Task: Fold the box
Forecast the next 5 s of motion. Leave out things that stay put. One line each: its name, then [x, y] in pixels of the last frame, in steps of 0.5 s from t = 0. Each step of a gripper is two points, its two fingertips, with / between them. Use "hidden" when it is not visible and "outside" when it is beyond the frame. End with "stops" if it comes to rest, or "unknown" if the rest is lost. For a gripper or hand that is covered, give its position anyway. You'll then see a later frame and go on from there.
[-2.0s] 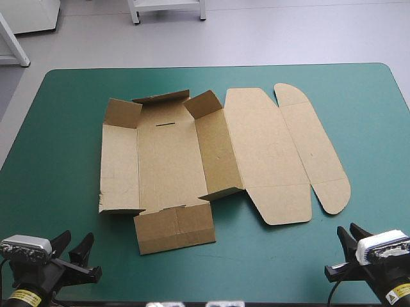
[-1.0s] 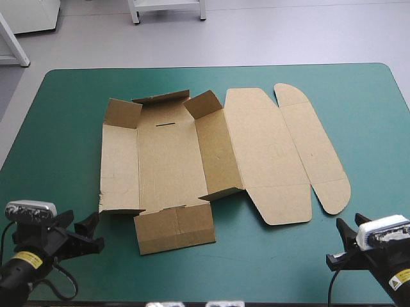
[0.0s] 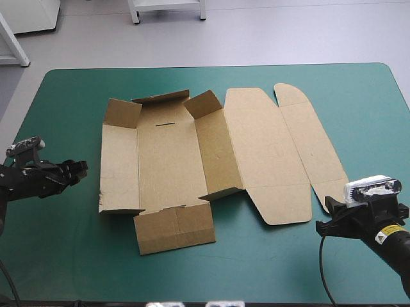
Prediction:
brown cardboard box: [219, 162] [219, 162] [219, 162] [220, 161] [218, 166] [213, 177] [207, 190] [204, 199] [205, 205] stops
left gripper: [83, 163]/[81, 176] [98, 168]/[90, 182] [111, 170]/[102, 184] [125, 166]/[121, 174] [126, 156]/[124, 160] [138, 139]/[138, 140] [158, 119]/[159, 117] [175, 118]/[176, 114] [189, 134]/[189, 129] stops
right gripper: [327, 198]/[351, 193] [327, 197]/[352, 193] [327, 197]/[352, 193] [327, 197]/[352, 193] [327, 199]/[352, 194] [327, 200]/[352, 195] [327, 201]/[352, 196] [328, 199]/[352, 195] [330, 195]/[354, 191] [331, 179]/[354, 175] [334, 130]/[356, 129]

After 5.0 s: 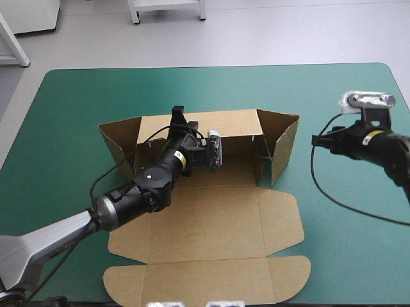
brown cardboard box: [203, 203] [203, 203] [203, 203] [202, 203] [202, 203] [201, 203] [201, 203] [201, 203] [201, 201] [204, 203] [215, 209]
left gripper: [188, 132]/[188, 127] [188, 132]/[188, 127] [188, 132]/[188, 127] [188, 132]/[188, 127] [188, 132]/[188, 127] [188, 131]/[188, 127] [188, 131]/[188, 127] [187, 130]/[187, 126] [188, 131]/[188, 124] [194, 140]/[193, 120] [204, 144]/[201, 119]
right gripper: [334, 129]/[356, 127] [312, 123]/[327, 123] [289, 118]/[298, 118] [276, 132]/[280, 130] [266, 144]/[270, 140] [255, 148]/[262, 141] [243, 151]/[254, 142] [242, 147]/[254, 140] [247, 139]/[258, 136] [252, 136]/[257, 135] [251, 137]/[256, 135]

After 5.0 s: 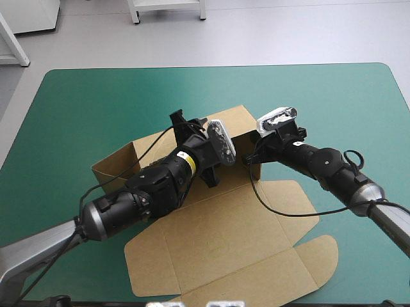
brown cardboard box: [215, 209] [215, 208] [220, 204] [254, 199] [257, 198] [257, 194] [257, 194] [257, 194] [256, 194] [257, 186] [257, 159]
left gripper: [208, 147]/[202, 120] [133, 83]/[165, 96] [37, 110]/[58, 108] [43, 134]/[60, 132] [46, 139]/[62, 137] [48, 141]/[65, 139] [52, 140]/[69, 138] [55, 139]/[71, 137] [56, 139]/[72, 137] [58, 139]/[74, 137] [81, 137]/[90, 138]
right gripper: [251, 137]/[256, 135] [252, 136]/[257, 135] [260, 130]/[265, 128] [288, 119]/[293, 118] [287, 116]/[293, 114] [274, 111]/[283, 110] [285, 125]/[293, 124] [276, 130]/[287, 129] [275, 132]/[285, 130] [286, 122]/[293, 120] [301, 94]/[308, 93]

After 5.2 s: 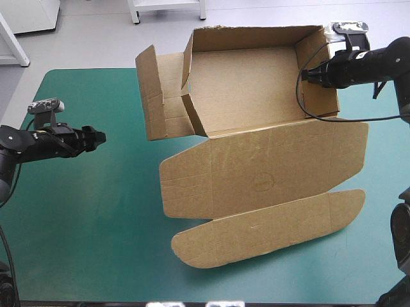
brown cardboard box: [256, 142] [251, 143] [256, 143] [260, 142] [248, 147] [233, 152] [226, 160] [224, 169] [223, 178] [226, 185] [225, 186]
left gripper: [100, 134]/[104, 138] [141, 113]/[142, 117] [170, 115]/[170, 118] [180, 95]/[181, 99] [178, 90]/[181, 99] [173, 89]/[179, 104] [165, 100]/[175, 110] [159, 114]/[171, 116] [163, 123]/[172, 125] [166, 133]/[175, 135] [162, 129]/[182, 132]
right gripper: [310, 77]/[318, 76] [308, 77]/[315, 75] [310, 78]/[318, 77] [310, 79]/[318, 77] [297, 84]/[304, 83] [281, 91]/[287, 90] [274, 99]/[281, 99] [272, 109]/[280, 109] [269, 121]/[277, 121] [269, 129]/[277, 128] [265, 130]/[282, 128]

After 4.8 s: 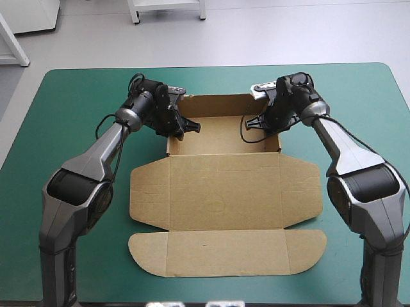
brown cardboard box: [225, 187] [225, 185] [225, 185] [225, 185] [225, 185] [257, 184] [303, 182] [349, 180] [363, 180] stops
left gripper: [161, 134]/[181, 138] [160, 120]/[183, 122] [118, 131]/[143, 131] [79, 181]/[112, 193] [64, 201]/[99, 216] [61, 203]/[97, 218] [60, 203]/[95, 217] [58, 203]/[94, 216] [54, 203]/[91, 217] [50, 204]/[87, 218] [45, 205]/[83, 219]
right gripper: [266, 132]/[280, 130] [263, 126]/[288, 122] [275, 112]/[298, 110] [271, 115]/[294, 113] [266, 127]/[284, 124] [297, 133]/[309, 132] [345, 135]/[353, 135] [394, 136]/[397, 138] [384, 131]/[391, 132] [350, 123]/[365, 121] [316, 115]/[339, 110]

